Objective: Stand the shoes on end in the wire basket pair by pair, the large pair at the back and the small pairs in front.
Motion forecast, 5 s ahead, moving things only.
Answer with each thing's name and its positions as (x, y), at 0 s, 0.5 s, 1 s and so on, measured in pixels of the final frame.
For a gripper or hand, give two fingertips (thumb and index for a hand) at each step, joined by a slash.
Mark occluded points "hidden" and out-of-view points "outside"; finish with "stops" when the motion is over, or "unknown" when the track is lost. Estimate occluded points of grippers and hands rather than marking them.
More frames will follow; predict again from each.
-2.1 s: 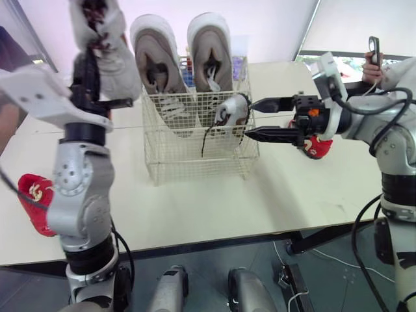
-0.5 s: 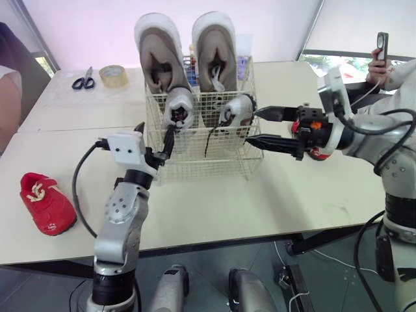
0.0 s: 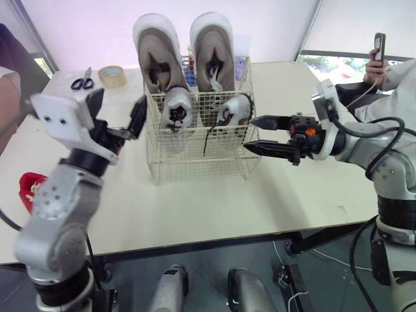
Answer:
small white sneaker: (176, 120) (174, 120) (172, 120) (184, 120) (182, 120) (179, 120) (176, 121) (171, 121) stops
small red shoe: hidden (311, 136) (308, 135) (326, 141) (320, 140) (316, 139) (312, 138) (302, 86) (287, 0) (203, 29) (174, 37)
small red shoe: (47, 204) (45, 206) (41, 209) (54, 201) (53, 202) (51, 204) (48, 206) (44, 209) (40, 212) (42, 210) (42, 209)
left gripper: (103, 88)/(145, 96) (84, 120)/(119, 123) (119, 160)/(144, 164) (176, 175)/(197, 196) (202, 189)/(224, 215) (202, 188)/(225, 214) (196, 185)/(219, 209) (154, 124)/(172, 136) (88, 23)/(96, 17) (136, 18)/(142, 10) (139, 25)/(144, 16)
right gripper: (250, 122)/(243, 144) (252, 116)/(245, 135) (262, 114)/(257, 133) (316, 122)/(295, 132) (349, 143)/(322, 146) (347, 150)/(322, 151) (334, 144)/(316, 147) (323, 89)/(305, 91) (312, 0)/(292, 0) (255, 25)/(230, 43) (229, 33)/(209, 51)
hand on the left: (385, 60)/(370, 52) (384, 57)/(370, 50) (380, 56)/(369, 46) (406, 57)/(394, 48) (400, 57)/(386, 49) (395, 56)/(381, 48) (390, 55)/(378, 47) outside outside outside (386, 51)/(376, 41)

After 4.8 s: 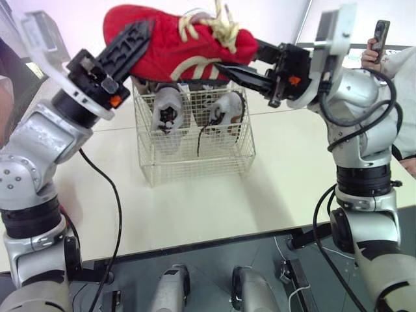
small red shoe: (181, 45) (164, 25) (164, 18) (180, 32) (237, 71) (243, 113) (235, 132) (232, 139) (230, 140) stops
small red shoe: (41, 210) (43, 208) (45, 207) (44, 207) (39, 212) (36, 215) (36, 215) (37, 214) (35, 214) stops
left gripper: (144, 31)/(152, 21) (131, 17)/(133, 9) (133, 19)/(131, 11) (150, 40)/(155, 34) (162, 122)/(180, 129) (161, 160)/(180, 170) (158, 160)/(176, 171) (150, 153)/(168, 162) (70, 146)/(80, 153) outside (20, 203)/(23, 208)
right gripper: (237, 39)/(213, 64) (217, 25)/(202, 32) (203, 8)/(194, 3) (210, 10)/(200, 3) (255, 54)/(247, 67) (248, 91)/(245, 113) (234, 104)/(235, 131) (231, 90)/(236, 124) (218, 119)/(231, 158) (207, 144)/(223, 185) (207, 140)/(220, 180)
hand on the left: (385, 51)/(374, 40) (388, 52)/(378, 42) (391, 53)/(381, 43) (391, 52)/(381, 43) outside (381, 47)/(372, 36) (381, 47)/(371, 37) (381, 48)/(370, 38) (377, 49)/(366, 38) (374, 49)/(364, 38) (372, 50)/(362, 40)

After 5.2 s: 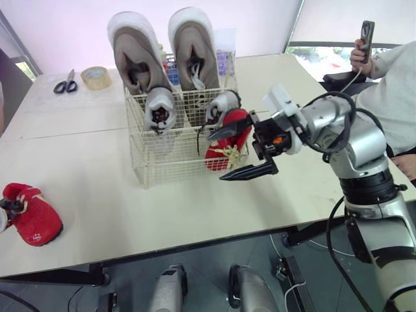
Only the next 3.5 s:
small white sneaker: (160, 120) (159, 120) (162, 119) (165, 118) (167, 118) stops
small red shoe: (32, 214) (23, 211) (16, 112) (87, 86) (130, 104) (149, 114) (153, 122) (158, 136)
left gripper: (20, 203)/(23, 208) (14, 193)/(27, 196) outside (77, 77)/(86, 68) (108, 96)/(117, 91) (130, 109)/(139, 103) (135, 118)/(143, 112) (129, 131)/(150, 132)
right gripper: (207, 138)/(219, 178) (209, 137)/(217, 176) (219, 119)/(223, 154) (234, 102)/(234, 135) (240, 100)/(240, 131) (242, 97)/(240, 129) stops

